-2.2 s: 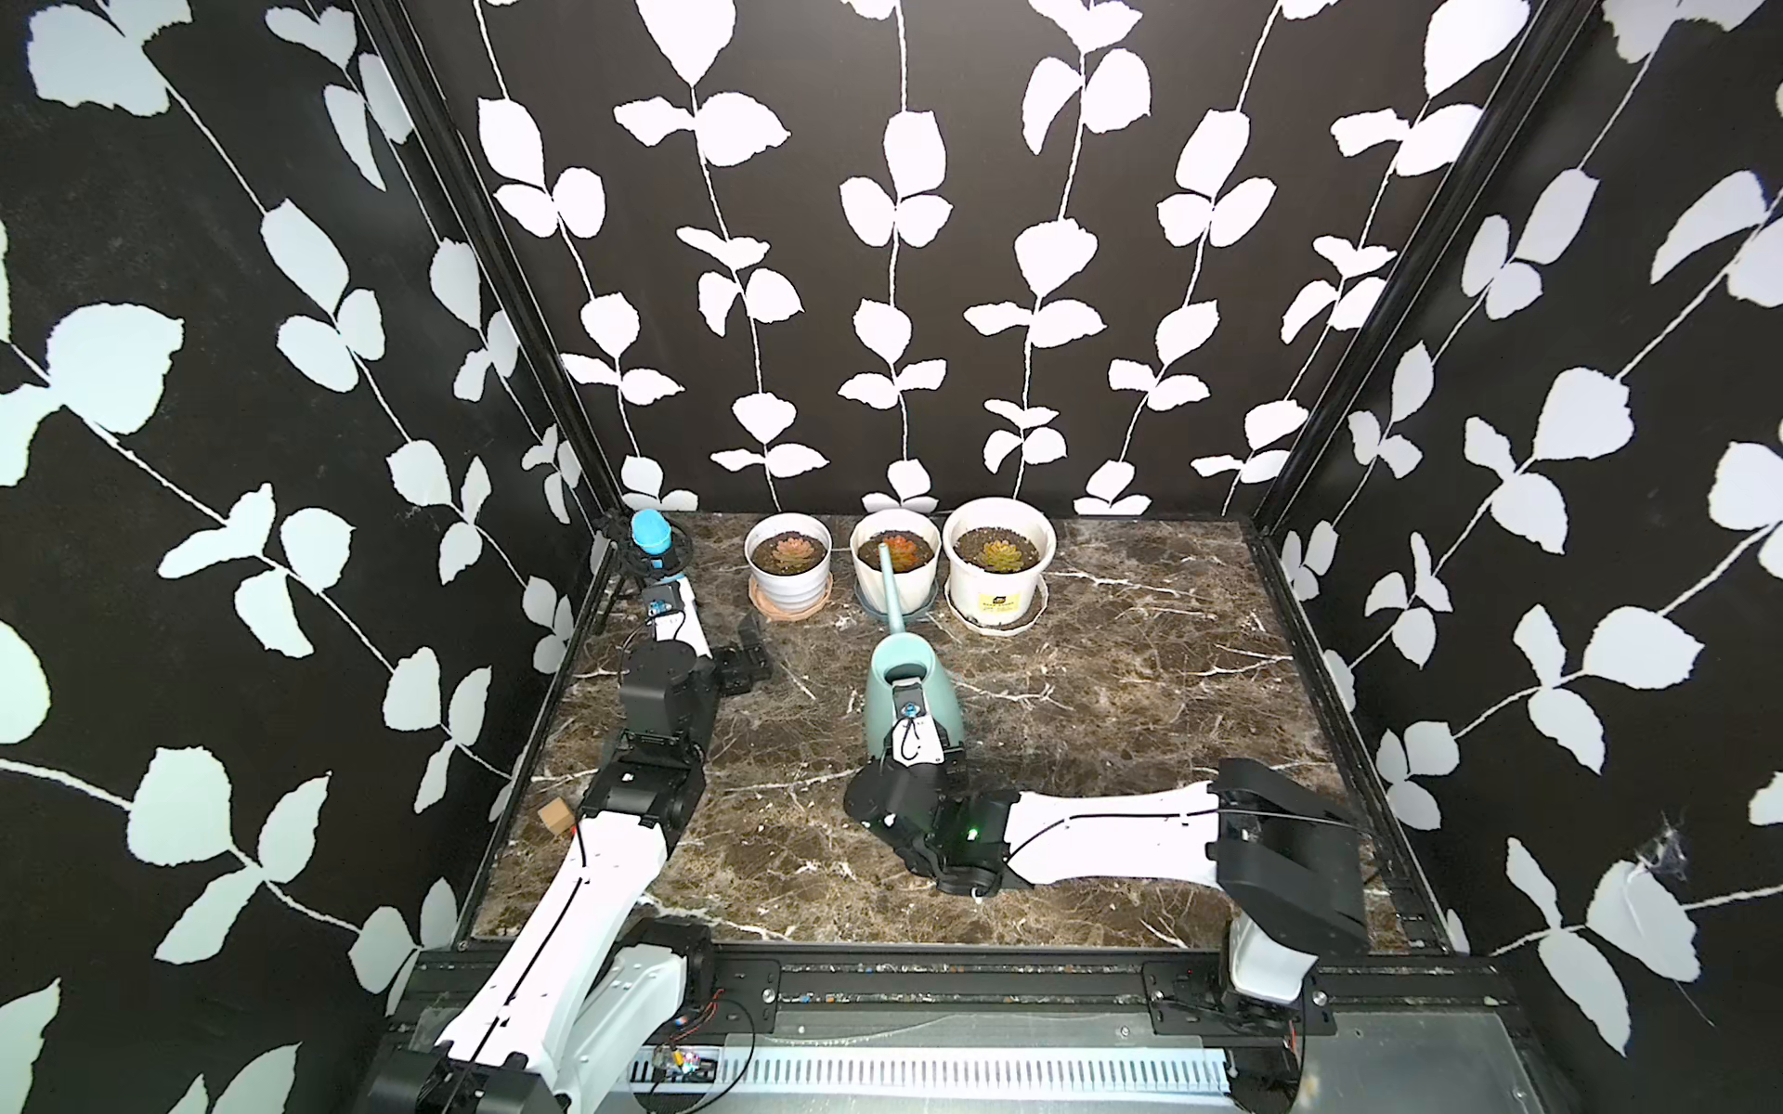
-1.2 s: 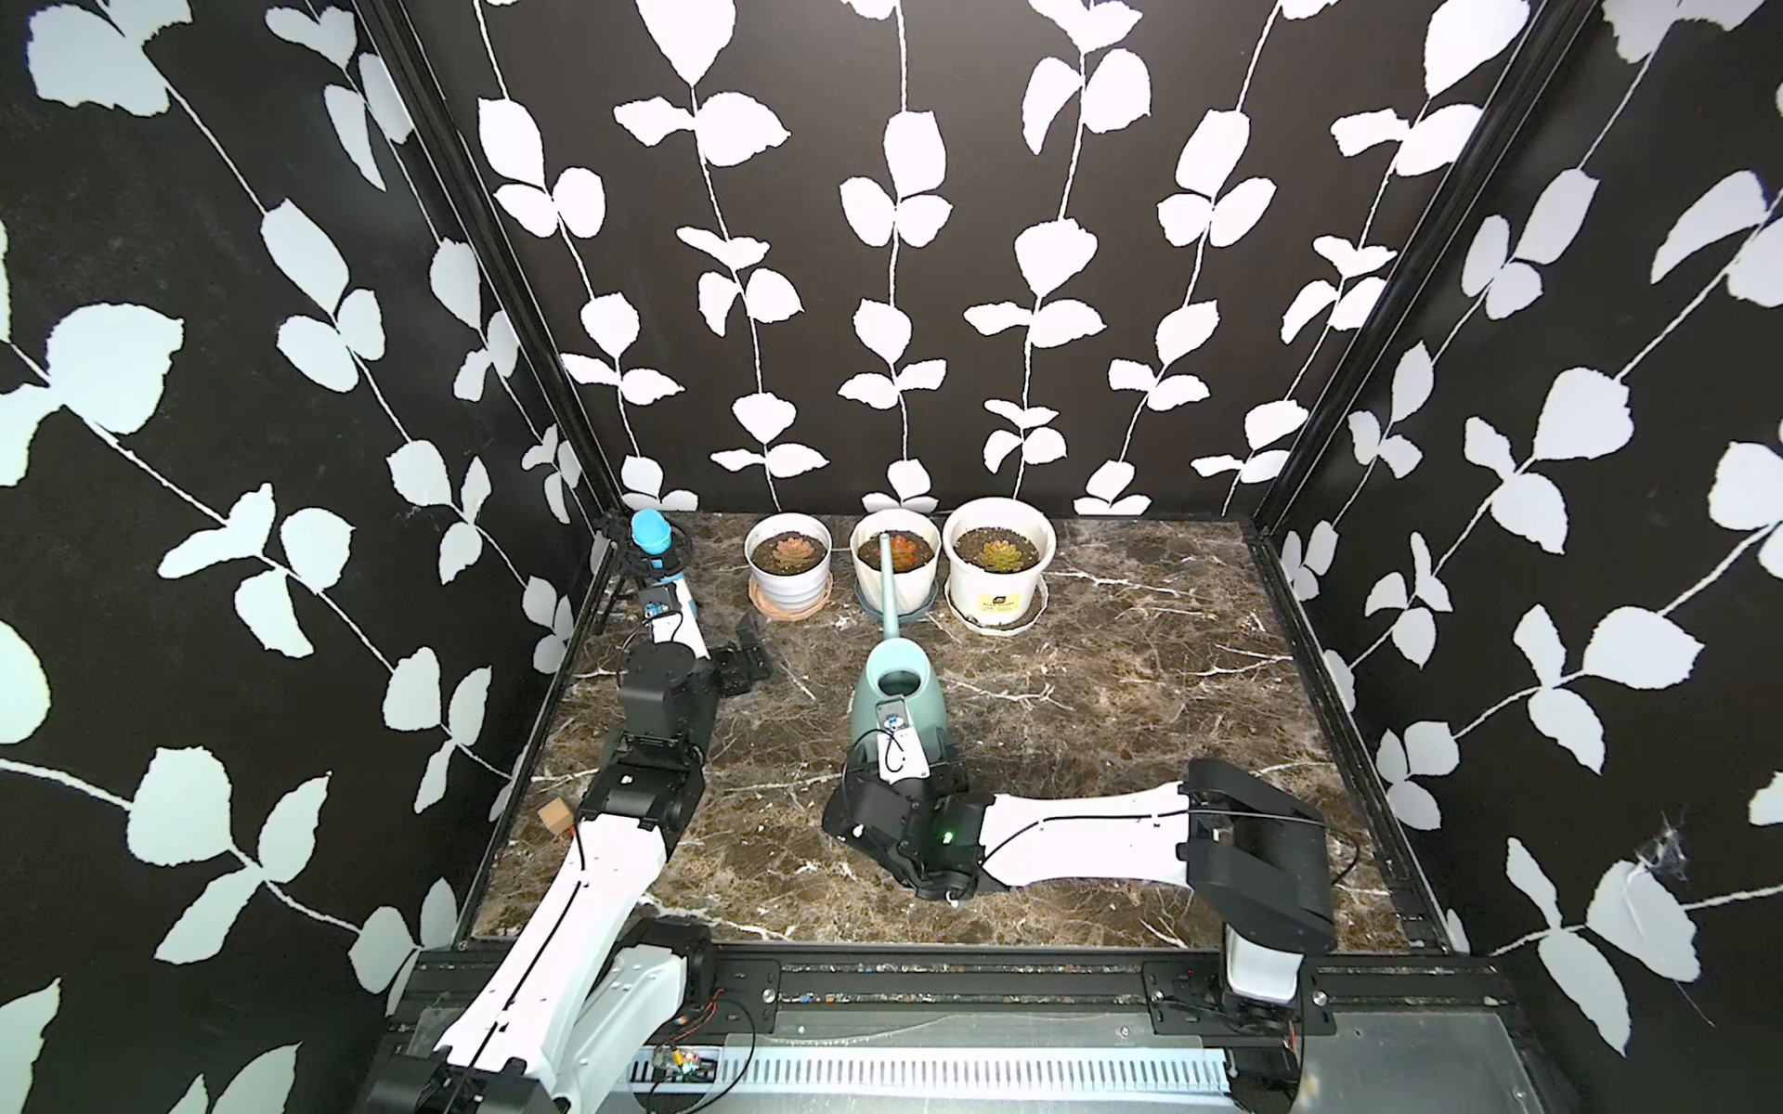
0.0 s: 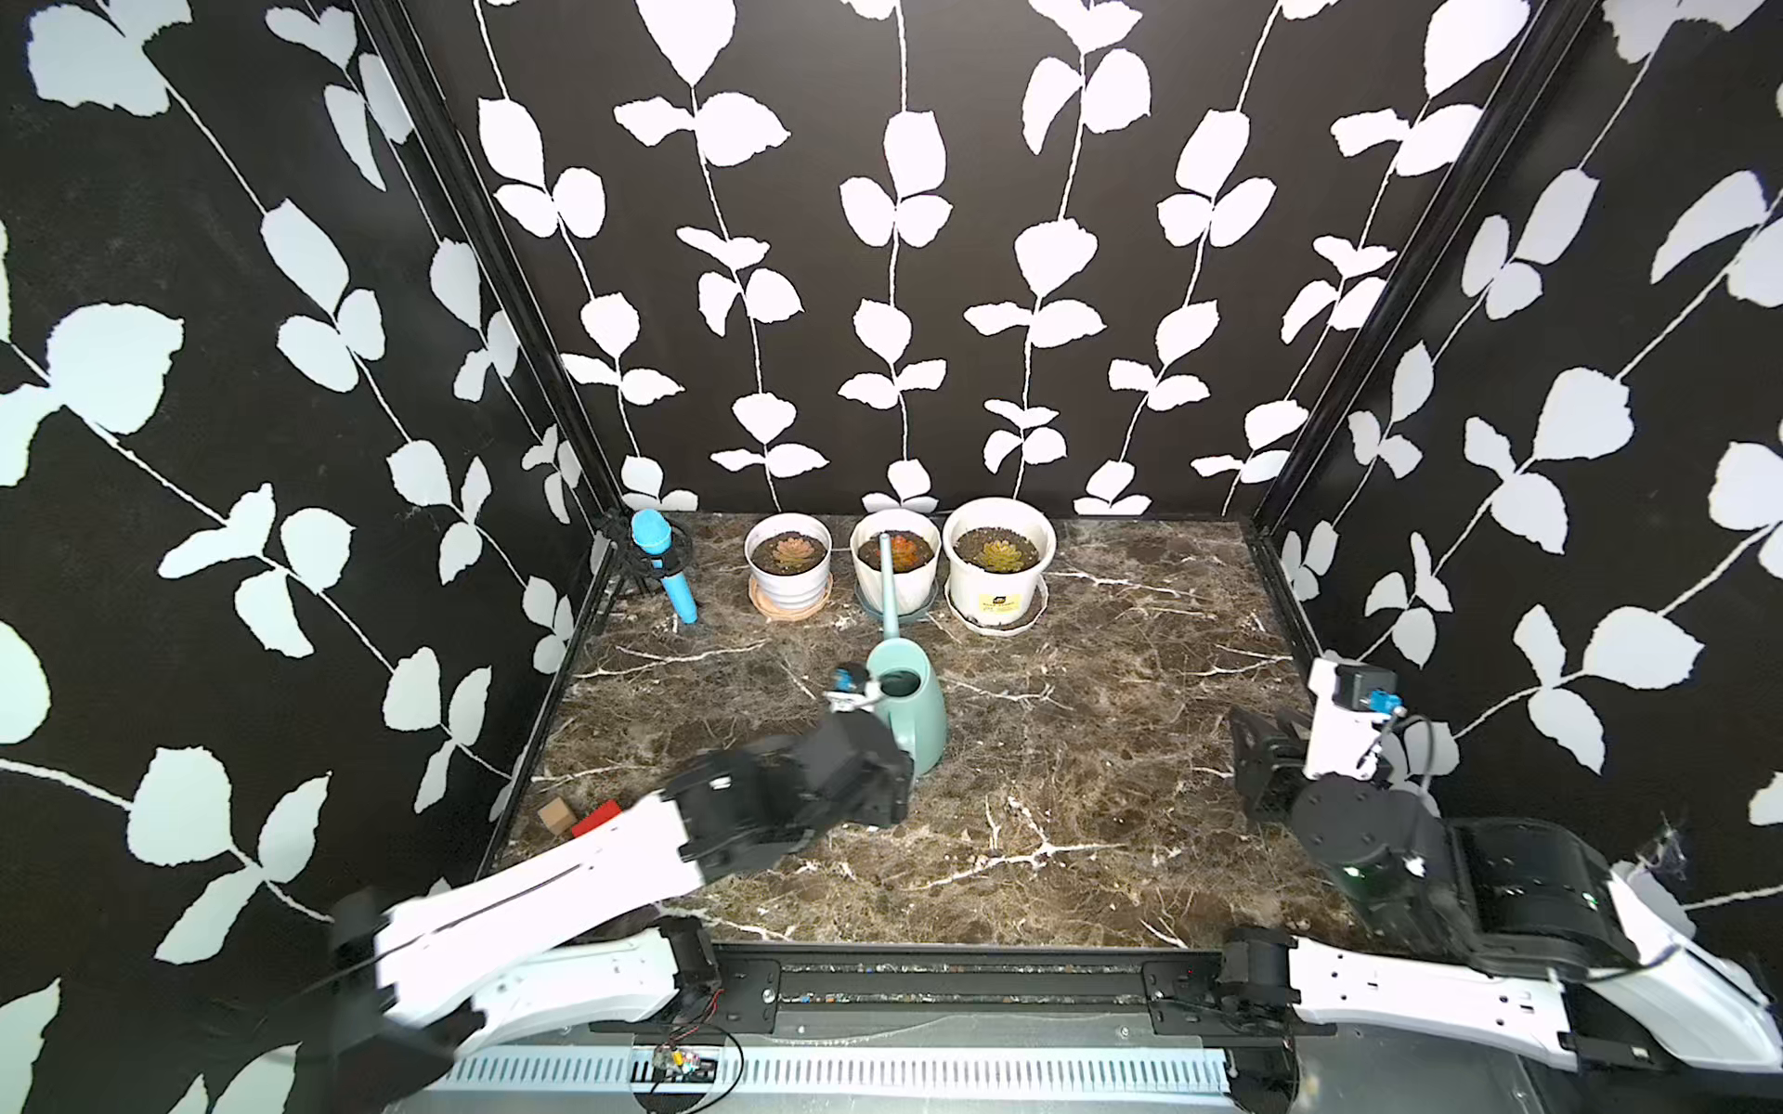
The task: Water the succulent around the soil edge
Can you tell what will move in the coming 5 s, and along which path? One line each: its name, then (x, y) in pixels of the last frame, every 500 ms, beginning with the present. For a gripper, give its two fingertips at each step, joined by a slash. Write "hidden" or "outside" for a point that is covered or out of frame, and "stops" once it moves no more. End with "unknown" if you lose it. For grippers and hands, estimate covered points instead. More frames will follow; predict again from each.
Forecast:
mint green watering can: (897, 696) (897, 696) (897, 696) (897, 696) (897, 696) (879, 701) (831, 690) (781, 677) (741, 689) (722, 693) (734, 681)
left gripper: (827, 710)/(908, 760) (858, 710)/(942, 735) (880, 721)/(922, 730) (887, 721)/(913, 727) (889, 721)/(911, 727) (869, 730)/(891, 736) (812, 716)/(834, 723) (761, 697)/(783, 705) (722, 704)/(745, 708) (704, 709)/(727, 712) (715, 695)/(737, 698)
right gripper: (1237, 710)/(1379, 724) (1262, 727)/(1410, 744) (1259, 730)/(1407, 746) (1255, 732)/(1400, 749) (1249, 735)/(1394, 751) (1246, 737)/(1388, 752) (1235, 731)/(1377, 744) (1235, 720)/(1376, 730) (1203, 719)/(1336, 711) (1118, 729)/(1239, 690) (1108, 724)/(1236, 688)

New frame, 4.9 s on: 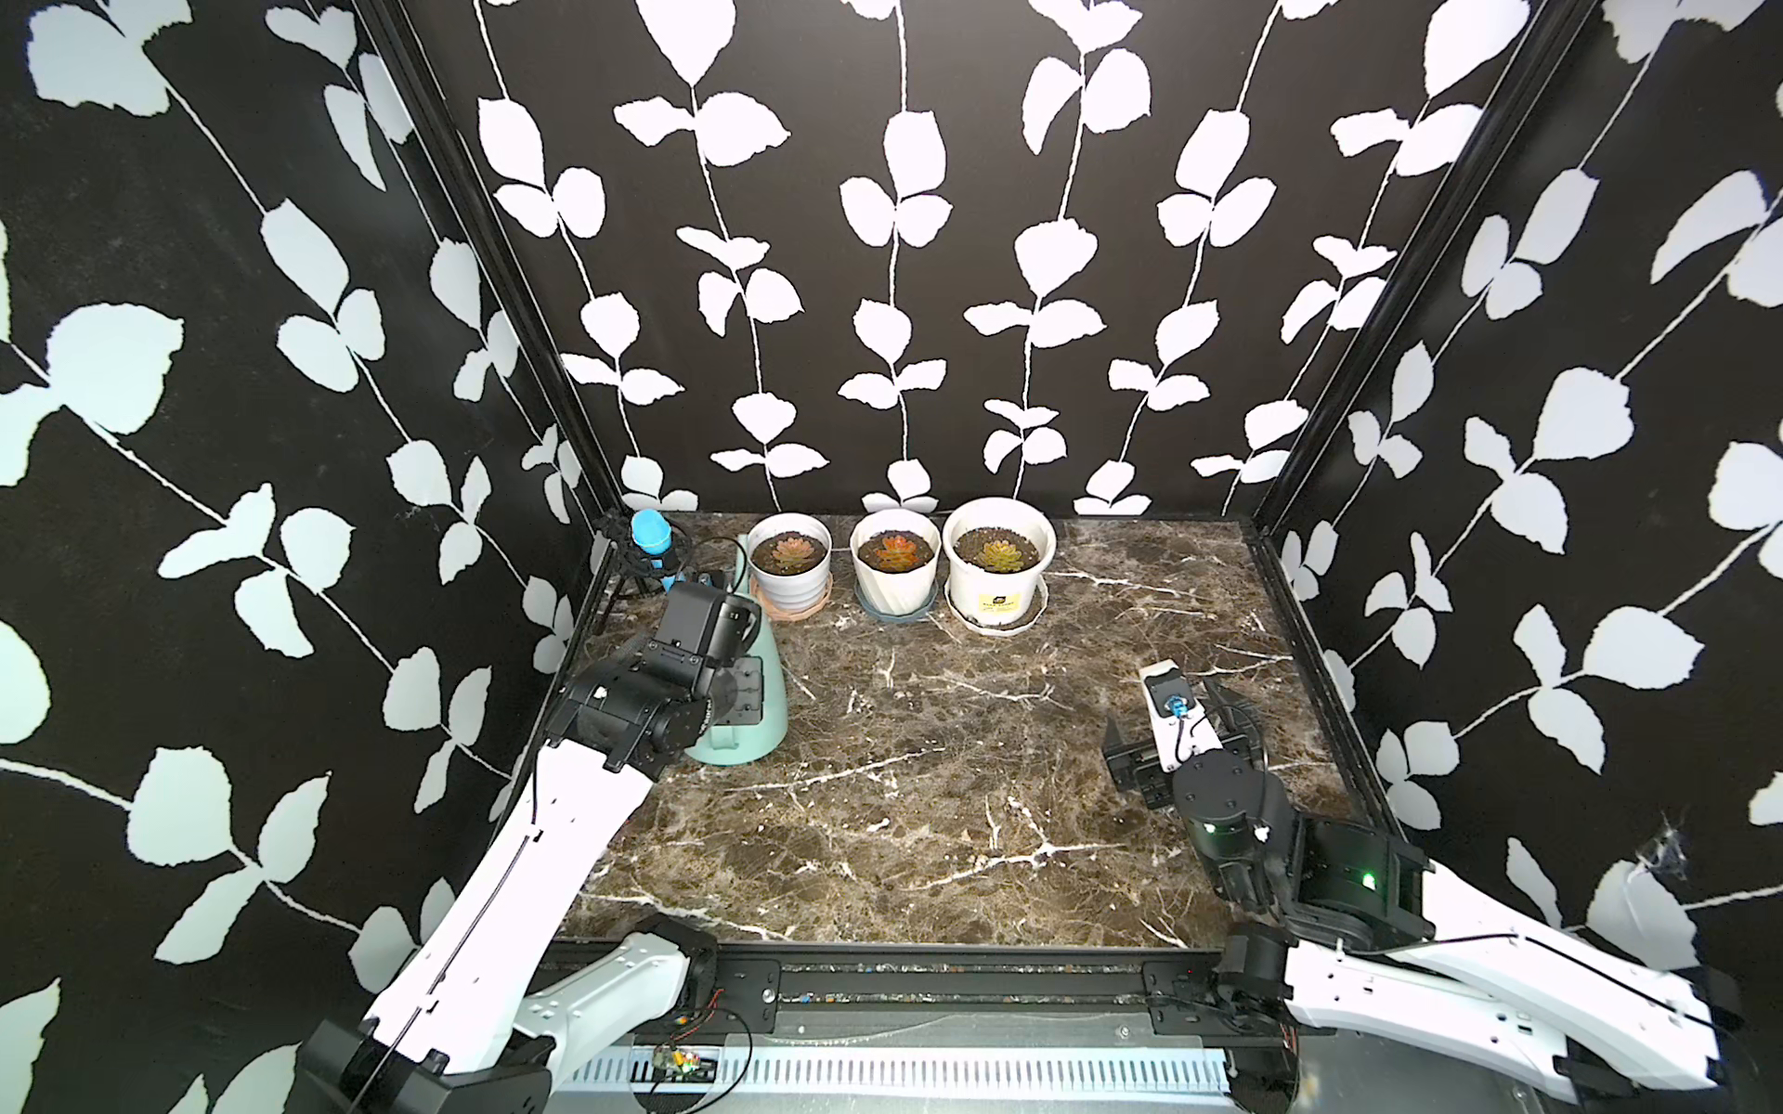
mint green watering can: (733, 680) (741, 688) (743, 680) (741, 673) (746, 660) (752, 649) (761, 646) (766, 641) (769, 633) stops
left gripper: (713, 693)/(735, 696) (722, 702)/(744, 705) (724, 682)/(747, 685) (724, 668)/(747, 671) (731, 650)/(753, 653) (738, 638)/(761, 641) (744, 632)/(766, 635) (747, 624)/(769, 627) (750, 612)/(773, 615) stops
right gripper: (1109, 724)/(1237, 688) (1106, 721)/(1234, 688) (1112, 726)/(1240, 694) (1121, 731)/(1249, 703) (1129, 735)/(1258, 707) (1137, 738)/(1265, 707) (1145, 735)/(1276, 710) (1151, 735)/(1282, 713) (1156, 735)/(1288, 717) stops

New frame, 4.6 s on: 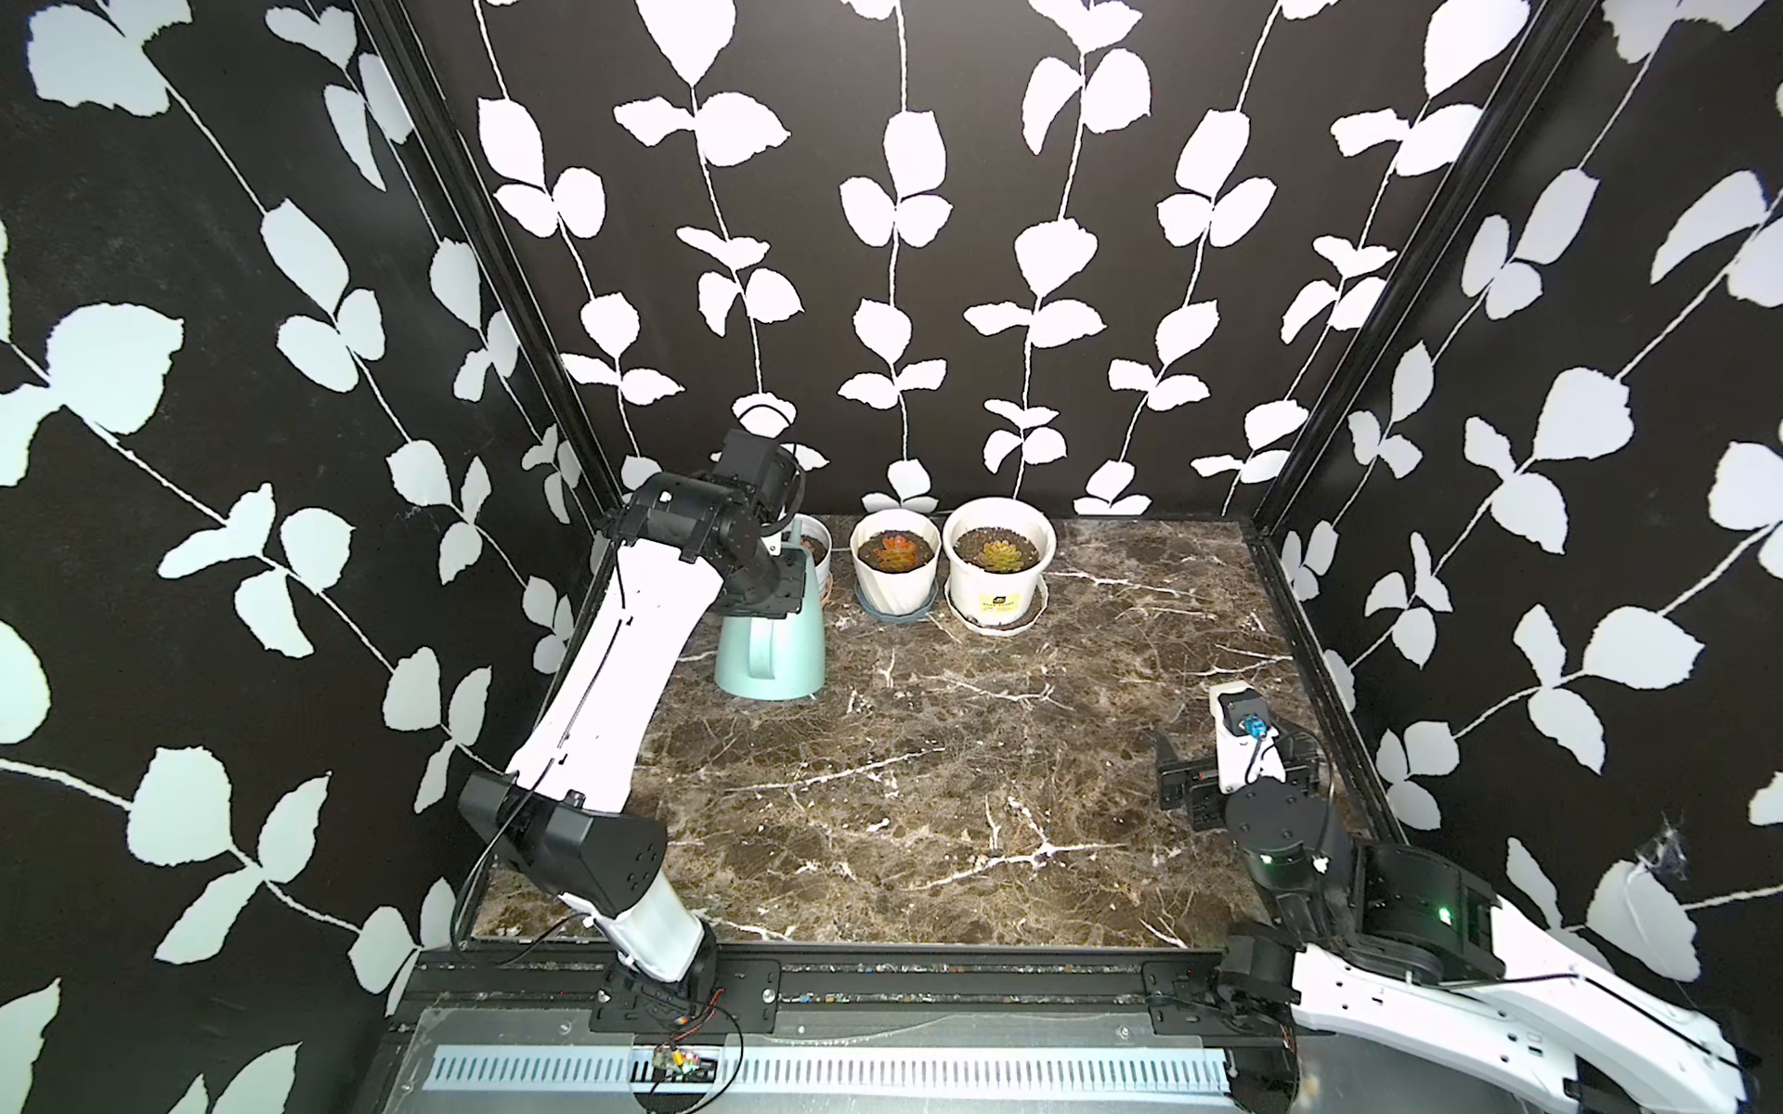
mint green watering can: (772, 624) (775, 627) (781, 631) (787, 633) (791, 636) (788, 642) (773, 663) (761, 676) (750, 682) (745, 676) (736, 670)
left gripper: (755, 599)/(777, 602) (757, 602)/(779, 605) (759, 604)/(781, 607) (762, 604)/(785, 607) (766, 605)/(788, 608) (763, 612)/(786, 614) (750, 633)/(772, 636) (736, 650)/(758, 653) (727, 657)/(749, 660) (724, 651)/(747, 654) (720, 643)/(742, 646)

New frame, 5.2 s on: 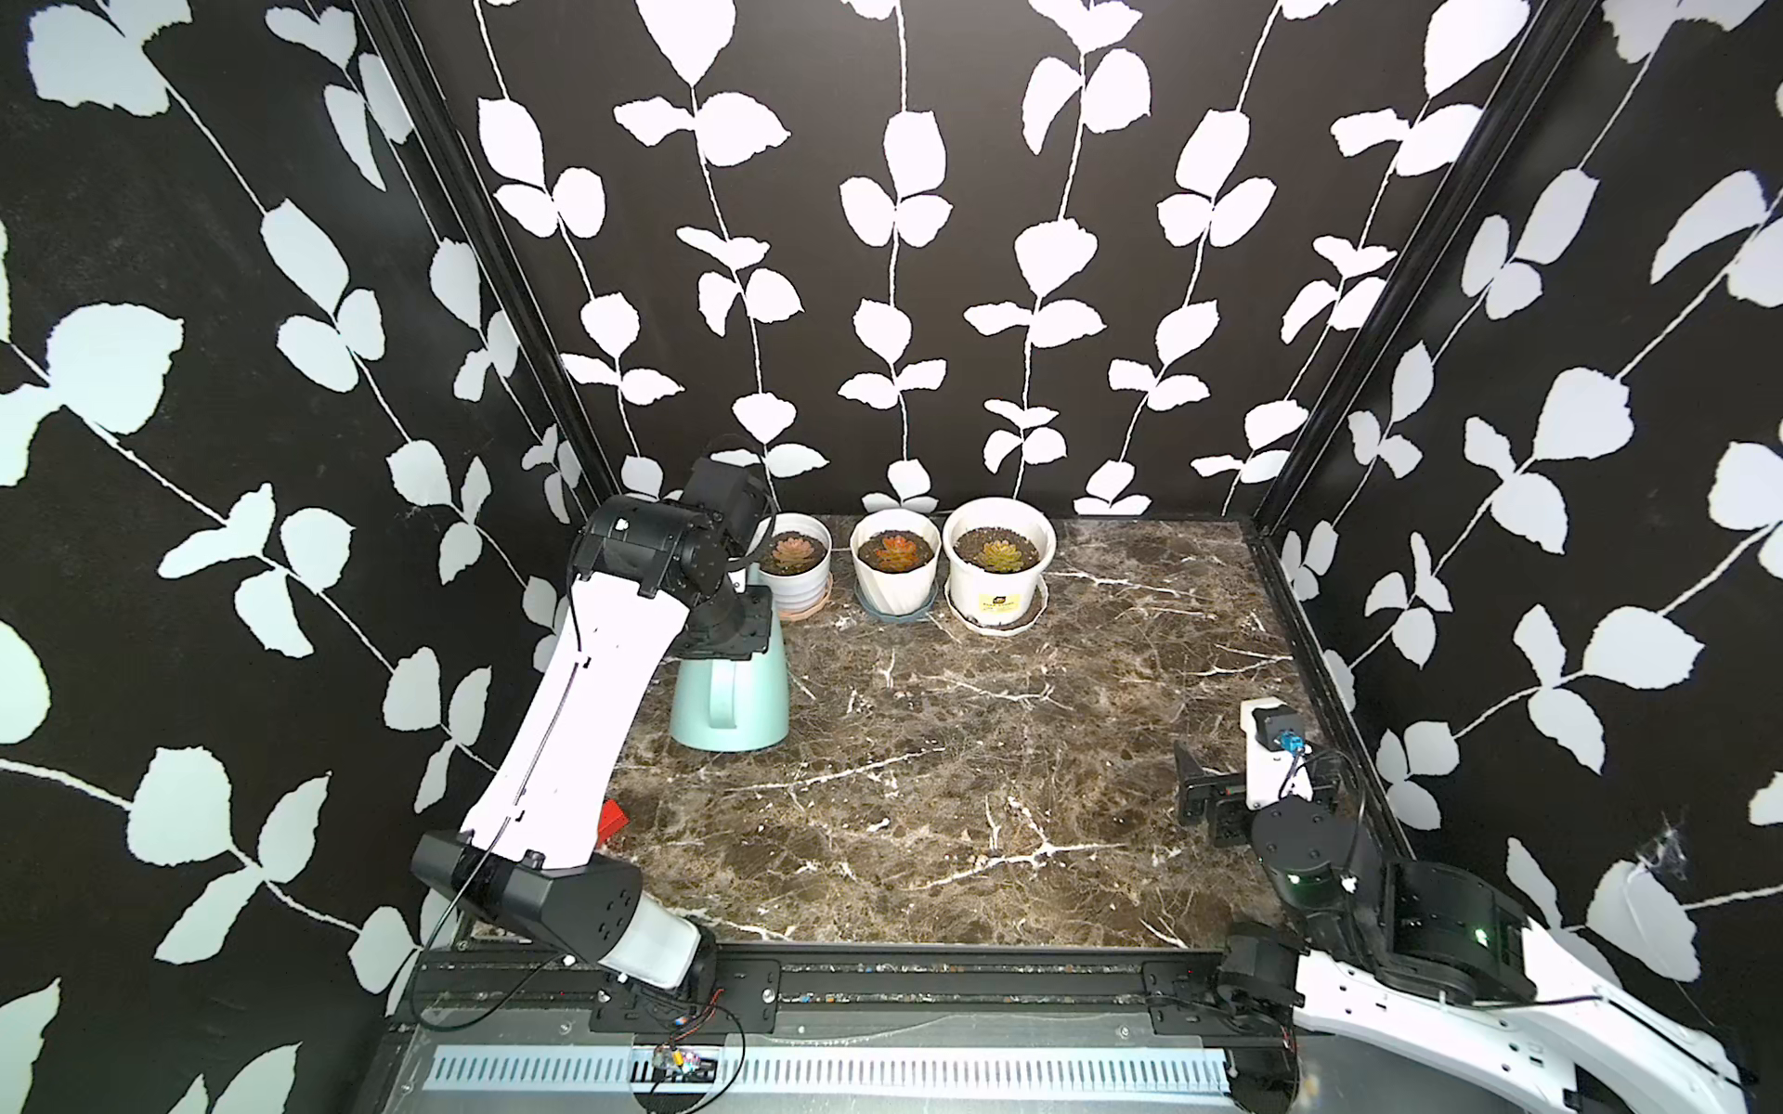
mint green watering can: (730, 668) (777, 649) (822, 654) (855, 691) stops
left gripper: (716, 641)/(738, 643) (742, 649)/(764, 655) (776, 676)/(799, 684) (822, 721)/(844, 730) (808, 727)/(833, 735) (794, 725)/(857, 747) (685, 694)/(793, 702) (612, 674)/(726, 665) (640, 678)/(740, 674) (667, 664)/(760, 663) (671, 660)/(763, 660)
right gripper: (1178, 749)/(1320, 738) (1164, 748)/(1303, 740) (1151, 742)/(1287, 736) (1142, 727)/(1279, 724) (1131, 719)/(1268, 716) (1123, 717)/(1254, 710) (1120, 674)/(1245, 661) (1150, 643)/(1260, 637) (1169, 677)/(1270, 679) (1152, 679)/(1250, 684) (1152, 673)/(1249, 678)

